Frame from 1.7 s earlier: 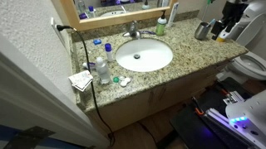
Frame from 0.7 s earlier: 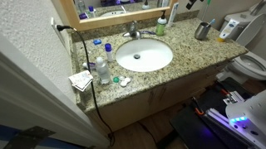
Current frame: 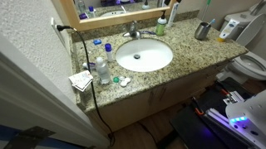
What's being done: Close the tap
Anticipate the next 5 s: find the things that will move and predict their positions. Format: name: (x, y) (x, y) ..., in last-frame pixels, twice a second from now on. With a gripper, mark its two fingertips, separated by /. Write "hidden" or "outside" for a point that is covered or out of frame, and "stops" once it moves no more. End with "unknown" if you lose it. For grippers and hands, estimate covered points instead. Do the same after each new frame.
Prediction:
gripper: (177, 1)/(166, 3) (172, 10)/(161, 11) (160, 9)/(149, 9) (159, 17)/(148, 18) (151, 18)/(139, 19) (147, 18)/(136, 17) (143, 20)/(132, 20) (143, 23)/(131, 22) (141, 24)/(130, 23) (137, 24)/(131, 24) (136, 25)/(133, 25)

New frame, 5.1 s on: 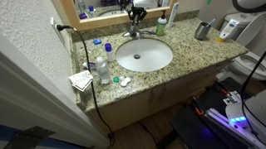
gripper: (137, 25)/(133, 25) (138, 28)/(134, 29) (138, 29)/(134, 29) (140, 30)/(136, 30) (151, 29)/(140, 31) (147, 26)/(135, 27) (146, 25)/(134, 25) (156, 15)/(143, 15) (145, 22)/(133, 21) (146, 23)/(134, 22) (147, 23)/(135, 23)

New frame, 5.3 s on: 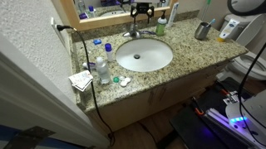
gripper: (148, 23)/(135, 23) (148, 25)/(136, 25) (149, 25)/(136, 26) (152, 27)/(139, 28) (146, 24)/(134, 23) (149, 18)/(137, 16) (146, 19)/(134, 17) (148, 23)/(136, 22) (150, 25)/(138, 25) stops

